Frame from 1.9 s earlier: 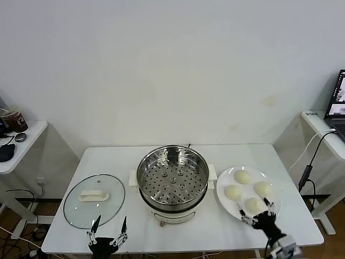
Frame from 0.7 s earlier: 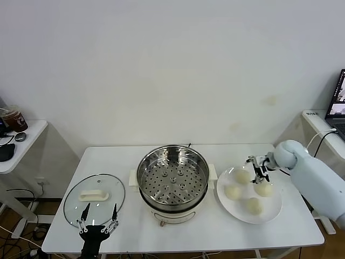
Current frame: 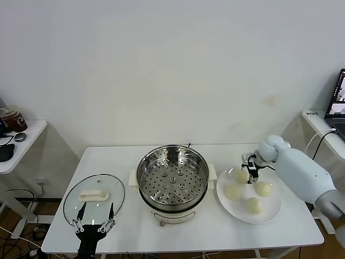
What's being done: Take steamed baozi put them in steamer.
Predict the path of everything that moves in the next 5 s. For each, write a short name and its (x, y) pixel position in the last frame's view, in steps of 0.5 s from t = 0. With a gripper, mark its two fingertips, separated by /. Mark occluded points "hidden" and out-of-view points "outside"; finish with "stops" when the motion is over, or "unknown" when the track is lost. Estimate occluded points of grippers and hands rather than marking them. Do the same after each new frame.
white baozi: (243, 176) (242, 176) (237, 159) (204, 139) (181, 154) (172, 166) stops
robot's left gripper: (85, 202)/(111, 202) (84, 201)/(111, 201) (85, 197)/(111, 197) (81, 194)/(108, 195) (77, 194)/(104, 193) (76, 194)/(103, 193) (75, 194)/(102, 193) (74, 192)/(101, 192) (71, 190)/(98, 190) (65, 192)/(93, 191) (61, 192)/(90, 191)
robot's right gripper: (242, 170)/(246, 184) (243, 174)/(246, 182) (238, 155)/(241, 163) (198, 132)/(204, 140) (170, 158)/(180, 163) (168, 164)/(177, 167) (165, 158)/(182, 164) (189, 145)/(205, 159) (239, 165)/(248, 185) (243, 180)/(249, 199) (233, 183)/(239, 201)

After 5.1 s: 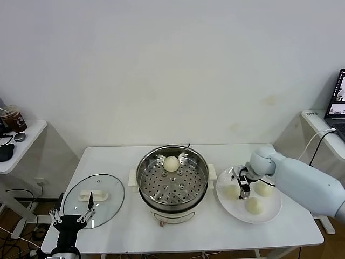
white baozi: (233, 192) (232, 192) (232, 170) (215, 164) (188, 170) (161, 175) (155, 177) stops
robot's left gripper: (61, 192)/(90, 191) (61, 192)/(89, 191) (64, 188)/(92, 187) (65, 184)/(93, 183) (61, 185)/(90, 183) (59, 185)/(87, 183) (61, 184)/(89, 182) (65, 182)/(93, 181) (69, 183)/(96, 182) (61, 185)/(90, 184) (56, 186)/(85, 185)
robot's right gripper: (231, 183)/(237, 201) (231, 189)/(234, 199) (235, 171)/(238, 180) (203, 144)/(205, 155) (168, 161)/(170, 172) (157, 172)/(159, 182) (154, 170)/(157, 186) (185, 158)/(193, 178) (241, 168)/(251, 189) (258, 190)/(267, 211) (256, 197)/(264, 218)

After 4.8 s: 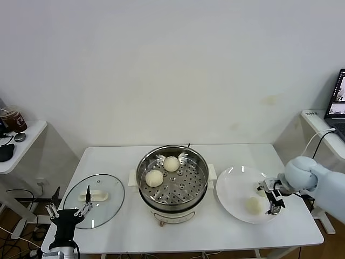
white baozi: (253, 206) (254, 205) (254, 199) (234, 161) (189, 164) (176, 175) (172, 185) (170, 192) stops
robot's left gripper: (58, 186)/(87, 185) (55, 187)/(84, 185) (55, 186)/(84, 185) (55, 183)/(85, 182) (51, 184)/(81, 182) (46, 185)/(77, 182) (46, 185)/(76, 183) (48, 182)/(77, 180) (54, 179)/(83, 178) (53, 181)/(83, 180) (50, 182)/(80, 181)
robot's right gripper: (258, 195)/(266, 216) (252, 198)/(259, 217) (252, 200)/(257, 213) (240, 159)/(244, 172) (183, 156)/(194, 168) (165, 182)/(180, 187) (163, 192)/(181, 194) (172, 162)/(193, 171) (232, 147)/(241, 166) (263, 171)/(268, 190) (267, 178)/(271, 197)

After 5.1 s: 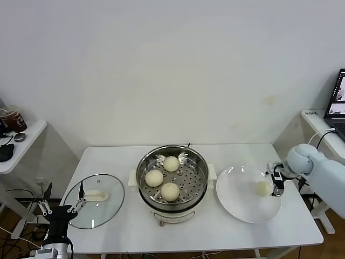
white baozi: (263, 189) (263, 188) (264, 184) (244, 161) (208, 156) (188, 168) (188, 173) stops
robot's left gripper: (50, 182)/(80, 181) (49, 183)/(79, 181) (49, 183)/(79, 181) (53, 179)/(83, 178) (55, 178)/(85, 177) (51, 180)/(81, 178) (49, 181)/(79, 179) (49, 179)/(79, 177) (54, 178)/(83, 176) (59, 178)/(88, 177) (56, 180)/(85, 183)
robot's right gripper: (266, 179)/(271, 197) (264, 182)/(268, 198) (265, 184)/(267, 195) (253, 159)/(255, 170) (208, 149)/(210, 162) (190, 164)/(192, 177) (191, 169)/(193, 181) (190, 162)/(192, 182) (195, 144)/(191, 165) (204, 125)/(189, 143) (252, 163)/(230, 171)

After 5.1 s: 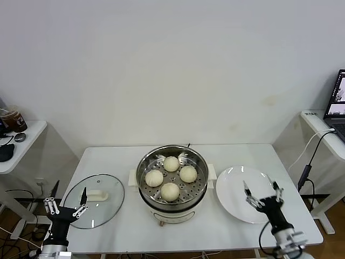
glass lid with cream handle: (94, 201) (94, 201) (94, 201) (93, 201) (91, 200) (78, 195) (83, 177) (123, 166) (150, 167) (172, 170) (172, 174)
robot's left gripper: (57, 180)/(85, 186) (83, 188)/(91, 200) (87, 185)/(90, 198) (91, 180)/(92, 190) (90, 182)/(91, 185) (77, 178)/(78, 179) (68, 157)/(69, 158) (113, 142)/(115, 144) (153, 146)/(153, 148) (169, 149)/(169, 150) (171, 152)/(171, 154)
robot's right gripper: (262, 171)/(239, 178) (284, 184)/(258, 187) (286, 188)/(260, 190) (284, 191)/(258, 193) (282, 192)/(256, 194) (280, 191)/(255, 194) (275, 194)/(250, 197) (268, 196)/(244, 200) (264, 198)/(241, 202) (263, 199)/(241, 204) (263, 200)/(240, 205)

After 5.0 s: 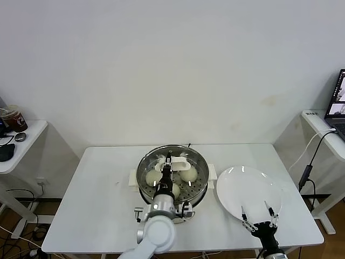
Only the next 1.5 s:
robot's left gripper: (171, 152)/(171, 154) (169, 152)/(169, 155) (162, 153)/(171, 166) (120, 178)/(147, 187)

